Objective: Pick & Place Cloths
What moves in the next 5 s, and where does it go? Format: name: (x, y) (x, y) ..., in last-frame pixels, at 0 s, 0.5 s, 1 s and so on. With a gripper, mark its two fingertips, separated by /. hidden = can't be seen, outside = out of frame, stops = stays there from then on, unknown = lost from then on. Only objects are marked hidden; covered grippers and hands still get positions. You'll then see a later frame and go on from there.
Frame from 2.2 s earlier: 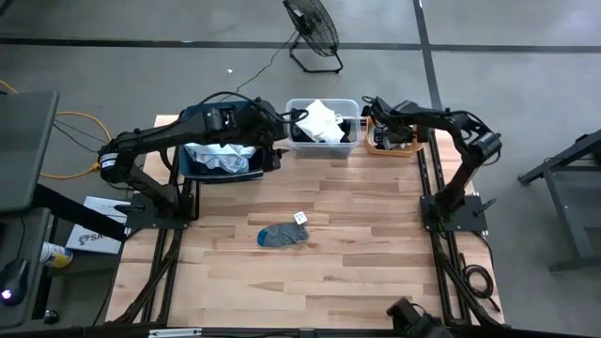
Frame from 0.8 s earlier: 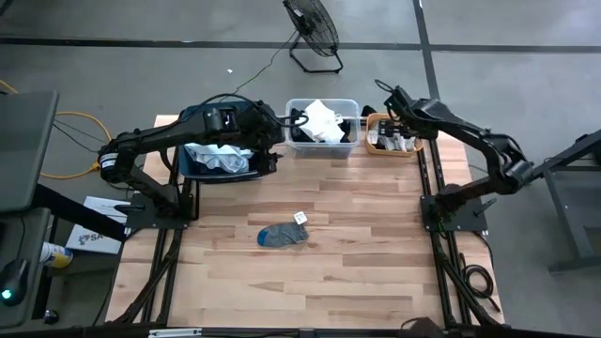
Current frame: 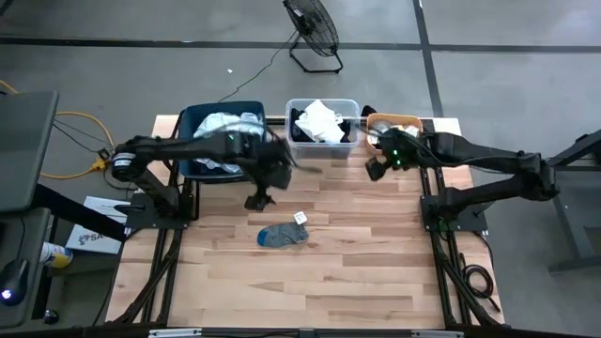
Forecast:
gray sock with blue toe: (283, 235) (283, 235) (282, 235) (282, 235) (282, 235) (299, 229) (321, 223) (340, 219) (343, 219) (346, 214) (357, 198)
robot's left gripper: (282, 185)/(275, 202) (278, 213)/(272, 231) (276, 225)/(272, 239) (274, 228)/(271, 240) (273, 234)/(273, 235) (289, 220)/(289, 220) (315, 210)/(315, 210) (333, 210)/(333, 210) (338, 214)/(338, 214) (337, 200)/(335, 209) (309, 169)/(308, 189)
robot's right gripper: (366, 163)/(382, 154) (363, 190)/(376, 178) (364, 201)/(376, 187) (366, 208)/(377, 194) (367, 212)/(377, 198) (360, 215)/(368, 198) (352, 219)/(352, 195) (339, 222)/(337, 198) (332, 223)/(330, 208) (336, 217)/(336, 217) (358, 183)/(358, 183)

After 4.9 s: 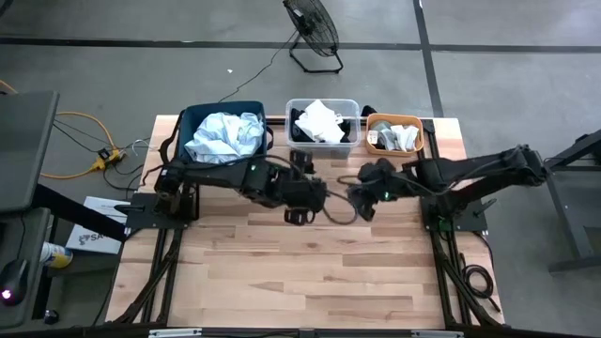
gray sock with blue toe: (357, 198) hidden hidden hidden hidden (385, 139) stops
robot's left gripper: (315, 171)/(313, 191) (308, 161)/(309, 177) (305, 144)/(305, 158) (312, 148)/(311, 161) (304, 154)/(304, 168) (268, 145)/(271, 158) (247, 153)/(251, 165) (239, 152)/(243, 165) stops
robot's right gripper: (353, 192)/(353, 192) (375, 145)/(375, 145) (393, 125)/(393, 125) (394, 115)/(394, 115) (386, 124)/(386, 124) (384, 134)/(385, 134) (382, 140)/(382, 140) (383, 139)/(383, 139) (379, 137)/(387, 139) (380, 128)/(391, 130) (385, 119)/(397, 122)

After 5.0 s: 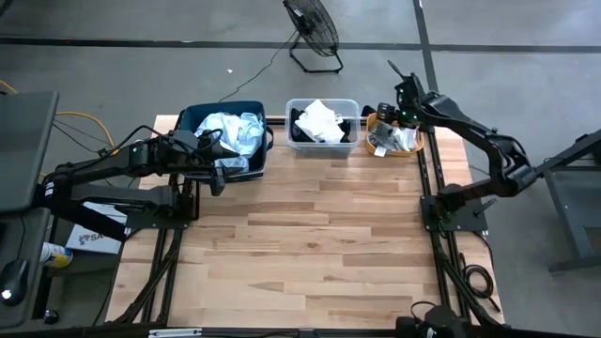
robot's right gripper: (385, 119)/(397, 122) (378, 131)/(389, 133) (390, 129)/(402, 131) (376, 140)/(387, 140) (378, 157)/(378, 157) (381, 159)/(381, 159) (388, 143)/(388, 143) (394, 139)/(394, 139) (390, 140)/(390, 140) (392, 132)/(392, 132) (375, 148)/(375, 148)

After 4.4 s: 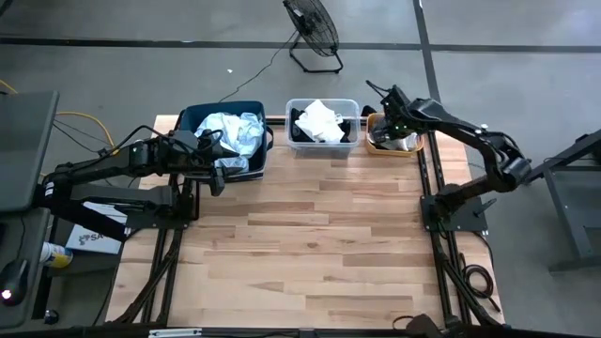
robot's left gripper: (240, 155)/(243, 167) (242, 164)/(244, 176) (254, 175)/(254, 187) (260, 191)/(259, 202) (255, 194)/(253, 205) (246, 193)/(243, 205) (239, 195)/(235, 206) stops
robot's right gripper: (392, 134)/(392, 134) (379, 139)/(379, 139) (373, 176)/(373, 176) (383, 183)/(383, 183) (401, 183)/(401, 183) (398, 186)/(398, 186) (392, 193)/(392, 193) (384, 190)/(384, 190) (380, 188)/(380, 187) stops

